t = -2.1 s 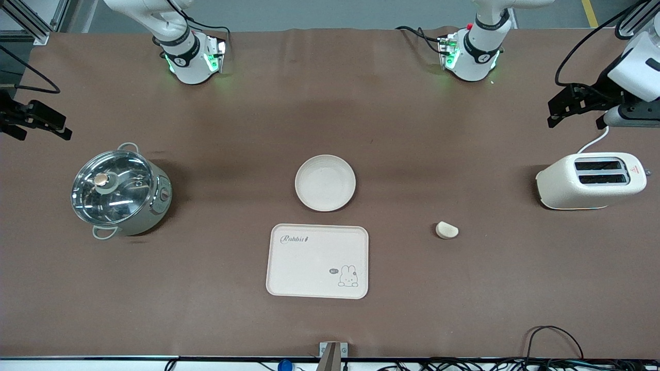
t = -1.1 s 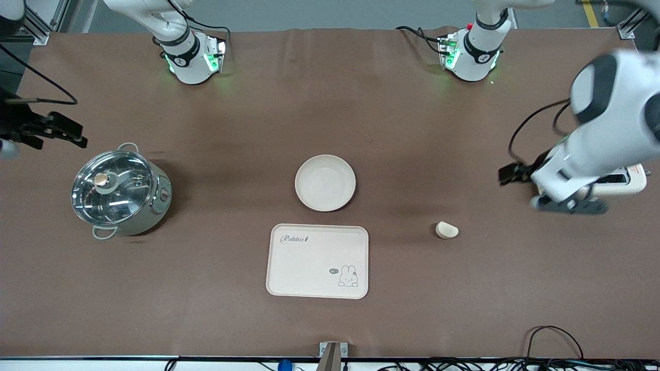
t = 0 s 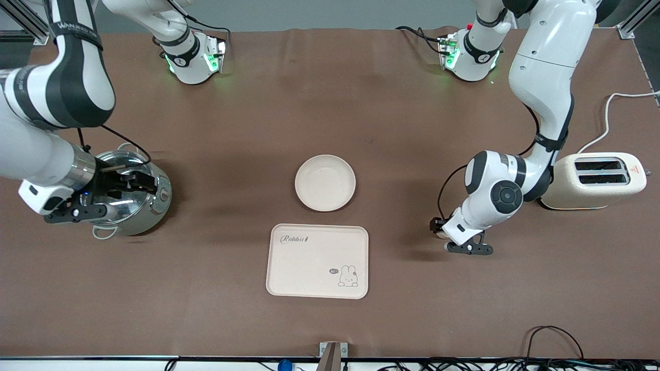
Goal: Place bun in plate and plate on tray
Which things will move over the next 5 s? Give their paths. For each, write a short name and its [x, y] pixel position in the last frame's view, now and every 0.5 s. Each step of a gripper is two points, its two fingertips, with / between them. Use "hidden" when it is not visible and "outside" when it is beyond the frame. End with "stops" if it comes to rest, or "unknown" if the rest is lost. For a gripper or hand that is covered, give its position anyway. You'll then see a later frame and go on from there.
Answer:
small white bun: [447, 230] [447, 230] hidden hidden hidden [313, 191] stops
robot's left gripper: [436, 231]/[457, 233] [439, 232]/[443, 233] [358, 201]/[362, 200] [324, 186]/[328, 184] [312, 188]/[335, 181] [345, 206]/[374, 201] [462, 221]/[500, 220] [520, 168]/[563, 165] [524, 128]/[569, 128] [530, 130]/[576, 132] [538, 135]/[584, 137]
robot's right gripper: [122, 195]/[154, 191] [143, 200]/[173, 195] [167, 202]/[195, 196] [190, 202]/[216, 195] [228, 203]/[251, 197] [250, 199]/[270, 193] [281, 186]/[297, 180] [288, 184]/[302, 179] [289, 187]/[300, 184] [295, 186]/[301, 184] [297, 185]/[299, 185]

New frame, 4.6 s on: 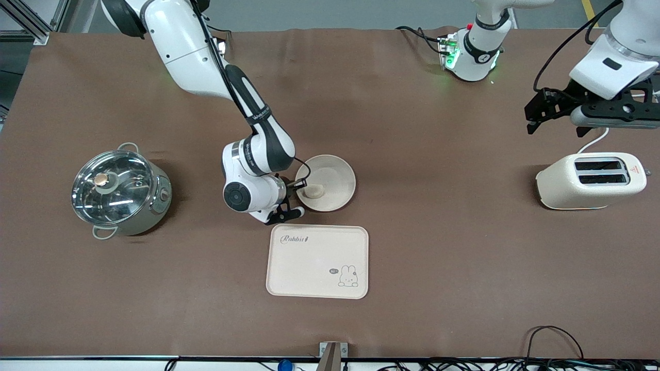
small white bun: [313, 191] [312, 191] [310, 192] [304, 199] [297, 217] [296, 251] [296, 264] stops
round cream plate: [325, 182] [323, 183] [322, 183] [318, 191] [312, 212] [311, 247] [312, 262] stops
robot's right gripper: [296, 186]/[301, 184] [298, 185]/[299, 185] [294, 186]/[295, 186] [288, 190]/[289, 190] [279, 207]/[281, 207] [281, 240]/[282, 240] [283, 252]/[284, 253] [285, 251]/[286, 251] [285, 250]/[287, 250] [261, 251]/[282, 250] [202, 249]/[235, 247]

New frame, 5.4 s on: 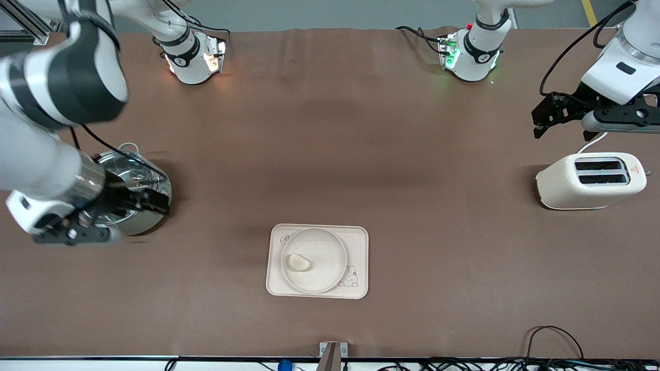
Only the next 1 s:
robot's right gripper: [126, 212]/[165, 211] [65, 162]/[105, 161] [20, 117]/[62, 115]

